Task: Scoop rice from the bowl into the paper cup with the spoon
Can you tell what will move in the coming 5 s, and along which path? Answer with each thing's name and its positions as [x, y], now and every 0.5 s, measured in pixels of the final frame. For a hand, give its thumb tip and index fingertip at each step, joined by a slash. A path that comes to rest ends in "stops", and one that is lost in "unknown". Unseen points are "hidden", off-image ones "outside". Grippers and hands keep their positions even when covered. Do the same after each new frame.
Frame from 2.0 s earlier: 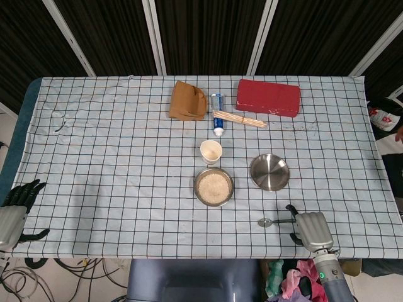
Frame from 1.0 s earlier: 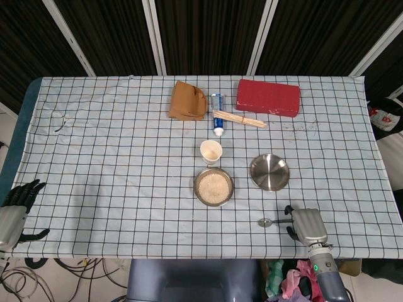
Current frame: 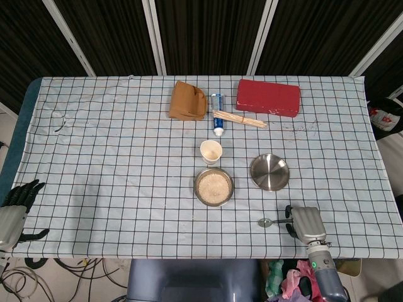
metal spoon: [280, 221] [280, 221] [280, 221] [280, 218] [270, 199] [231, 175] [226, 176] [227, 175] [226, 179] [229, 186] [232, 190]
right robot hand: [288, 224]/[288, 218] [288, 223]/[288, 219] [288, 222]/[288, 219] [288, 219]/[288, 216] [281, 201]/[280, 196] [238, 176]/[237, 171] [230, 176]/[228, 169] [230, 175]/[227, 168] [229, 179]/[226, 173] [233, 187]/[230, 181] [236, 191]/[235, 186]

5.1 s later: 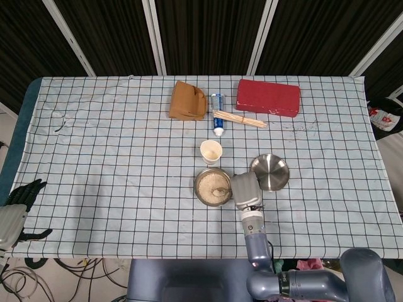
metal spoon: [233, 190] [232, 189] [231, 188] [230, 186] [228, 177] [229, 158] [234, 149] [232, 145] [225, 144] [220, 144] [219, 145]
right robot hand: [237, 192]/[236, 186] [236, 191]/[234, 185] [235, 190]/[234, 184] [234, 188]/[234, 182] [233, 179]/[233, 174] [234, 160]/[234, 154] [237, 151]/[237, 145] [235, 147]/[233, 141] [228, 145]/[225, 138] [223, 145]/[220, 137] [222, 145]/[218, 137]

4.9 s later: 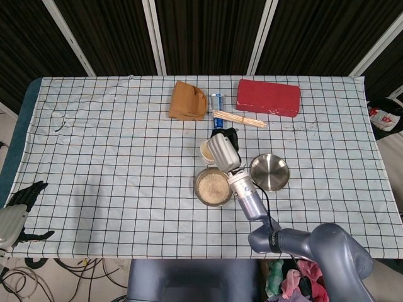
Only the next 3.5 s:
metal spoon: [219, 145] [220, 145] [224, 146] [253, 162] [279, 172] [285, 176] stops
right robot hand: [222, 145]/[218, 137] [223, 145]/[219, 138] [227, 146]/[224, 139] [256, 164]/[255, 157] [281, 175]/[281, 168] [289, 179]/[290, 164] [291, 185]/[292, 158] [308, 211]/[309, 171]

